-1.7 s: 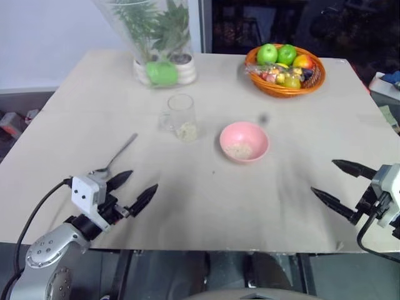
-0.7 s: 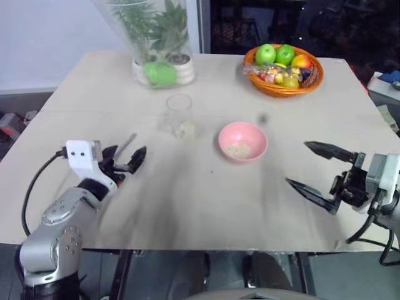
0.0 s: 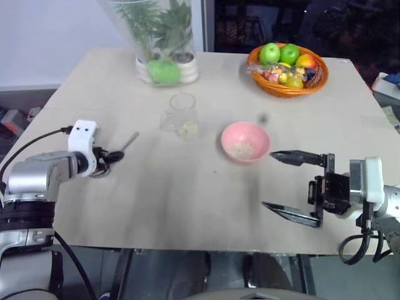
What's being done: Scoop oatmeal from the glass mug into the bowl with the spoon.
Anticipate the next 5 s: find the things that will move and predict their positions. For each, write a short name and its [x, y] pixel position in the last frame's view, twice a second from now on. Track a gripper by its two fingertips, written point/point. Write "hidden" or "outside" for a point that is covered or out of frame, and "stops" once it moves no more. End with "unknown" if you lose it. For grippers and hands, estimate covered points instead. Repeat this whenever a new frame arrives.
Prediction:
metal spoon: [115, 157] [125, 113] [134, 69] [182, 55] [197, 73] [211, 91] [226, 101] [246, 103] [263, 104] [261, 96] [247, 74]
left gripper: [121, 153]/[124, 155] [129, 107]/[132, 109] [136, 60]/[140, 62] [177, 57]/[182, 60] [193, 73]/[197, 77] [209, 90]/[213, 93] [200, 99]/[212, 110] [164, 107]/[185, 113] [141, 113]/[162, 115] [155, 110]/[158, 110] [155, 103]/[159, 104]
right gripper: [262, 202]/[269, 154] [256, 162]/[270, 122] [250, 121]/[270, 91] [239, 92]/[258, 77] [233, 86]/[246, 76] [228, 80]/[234, 75] [236, 80]/[239, 78] [259, 84]/[262, 81] [278, 87]/[281, 84] [276, 76]/[279, 73] [262, 52]/[265, 49]

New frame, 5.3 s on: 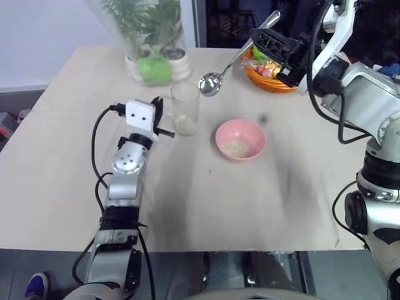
metal spoon: [236, 58] [234, 63] [231, 65] [227, 53] [212, 69] [213, 77] [221, 79] [229, 79] [223, 81] [251, 71] [264, 74]
clear glass mug: [183, 108] [182, 116] [179, 120] [181, 112] [196, 96] [205, 92] [211, 90] [216, 88] [215, 89] [224, 94] [227, 98]
spoonful of oatmeal: [186, 124] [186, 130] [185, 134] [182, 127] [193, 109] [202, 106] [207, 103] [211, 101] [209, 104] [223, 92] [235, 92]
left gripper: [159, 97]/[162, 99] [152, 107]/[164, 109] [151, 110]/[163, 112] [157, 100]/[161, 103] [173, 79]/[177, 82] [184, 72]/[187, 75] [190, 69]/[194, 73] [196, 67]/[199, 71] [196, 67]/[200, 71] [203, 73]/[206, 77] [209, 77]/[212, 81]
right gripper: [250, 33]/[253, 29] [246, 39]/[249, 35] [242, 43]/[246, 39] [238, 29]/[241, 26] [210, 53]/[214, 50] [212, 62]/[217, 59] [223, 64]/[227, 61] [229, 67]/[234, 65] [223, 73]/[227, 70] [261, 58]/[264, 55] [278, 61]/[281, 57]

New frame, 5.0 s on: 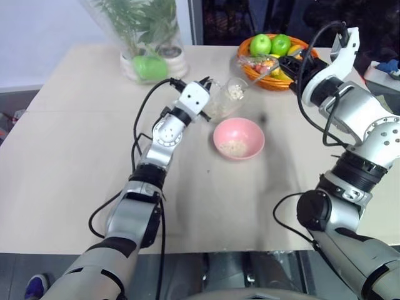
metal spoon: [264, 74] [269, 81] [278, 85] [283, 89] [271, 119] [258, 102] [246, 88] [212, 102] [173, 109] [168, 115] [172, 120]
clear glass mug: [227, 98] [227, 101] [227, 102] [224, 103] [218, 103] [212, 107] [206, 110] [195, 111] [170, 118] [163, 124] [166, 125]
spoonful of oatmeal: [235, 92] [238, 94] [246, 97] [248, 101] [243, 137] [239, 145] [238, 148] stops
left gripper: [209, 77]/[212, 81] [210, 79]/[213, 83] [211, 80]/[213, 84] [207, 81]/[209, 85] [201, 81]/[204, 85] [196, 85]/[198, 89] [188, 91]/[192, 95] [173, 99]/[177, 101] [148, 112]/[153, 113] [142, 119]/[147, 120] [131, 134]/[152, 134]
right gripper: [278, 61]/[281, 57] [288, 68]/[292, 65] [300, 74]/[304, 70] [305, 77]/[309, 74] [284, 107]/[288, 104] [265, 90]/[270, 86] [255, 78]/[264, 71] [227, 102]/[245, 86] [247, 152]/[268, 123] [269, 178]/[290, 145] [282, 193]/[302, 162]

